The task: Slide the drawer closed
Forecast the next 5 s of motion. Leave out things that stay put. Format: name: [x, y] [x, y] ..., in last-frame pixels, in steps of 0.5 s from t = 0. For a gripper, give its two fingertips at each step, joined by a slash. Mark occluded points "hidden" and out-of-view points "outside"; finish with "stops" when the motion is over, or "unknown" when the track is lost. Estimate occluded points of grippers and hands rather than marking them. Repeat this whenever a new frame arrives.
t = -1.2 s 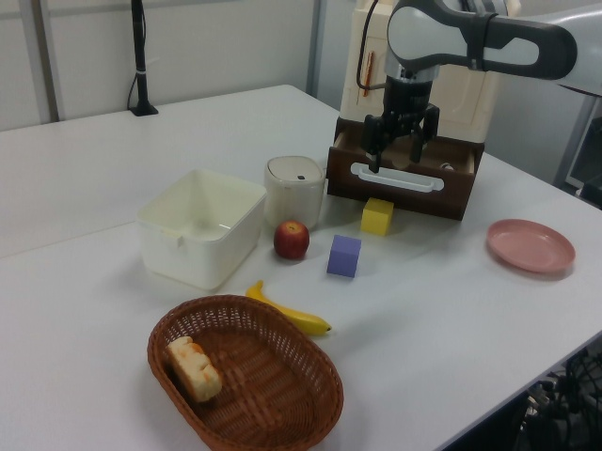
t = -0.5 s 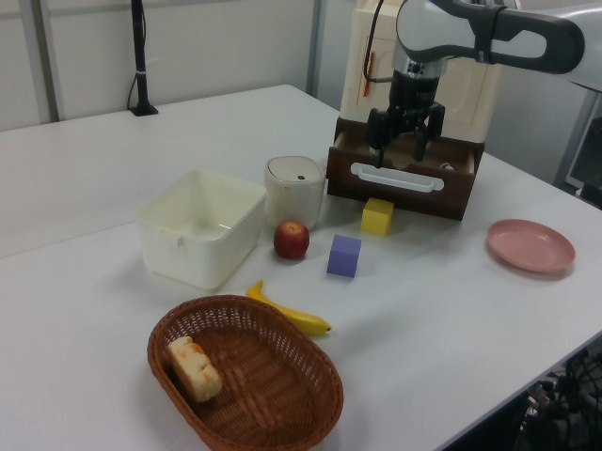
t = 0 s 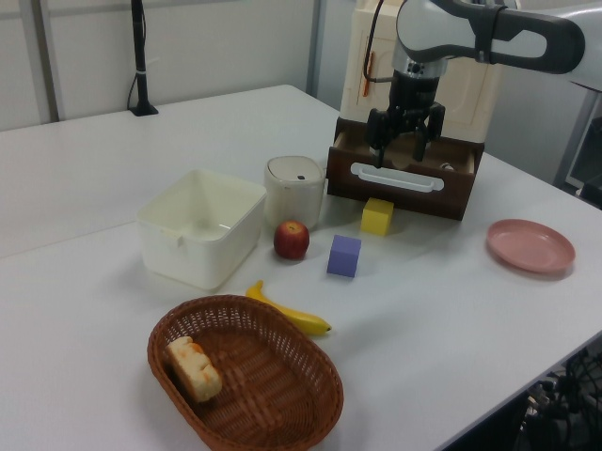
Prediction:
brown drawer with white handle: [404, 164] [404, 164] [404, 164] [404, 164] [404, 164] [404, 164] [404, 164] [404, 164] [406, 160] [408, 154] [409, 149]
gripper: [416, 160]/[378, 166] [398, 171]/[395, 172] [400, 177]/[399, 177] [400, 182]/[400, 182] [406, 183]/[406, 183] [404, 198]/[404, 198] [402, 195]/[401, 195] [405, 192]/[405, 192] [407, 189]/[406, 189] [412, 184]/[412, 184] [419, 178]/[419, 178]

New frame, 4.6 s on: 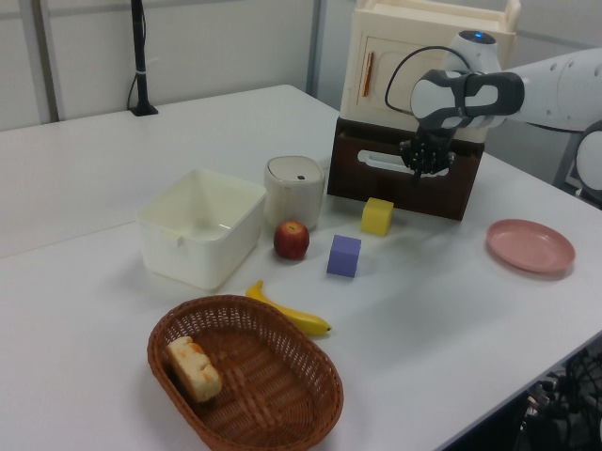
gripper: [414, 182]/[414, 182] [420, 177]/[420, 177] [428, 176]/[428, 176] [432, 175]/[432, 175] [437, 175]/[436, 175] [441, 174]/[440, 174] [425, 174]/[425, 174] [373, 177]/[373, 177] [372, 157]/[371, 157] [405, 150]/[375, 155] [414, 145]/[377, 152]

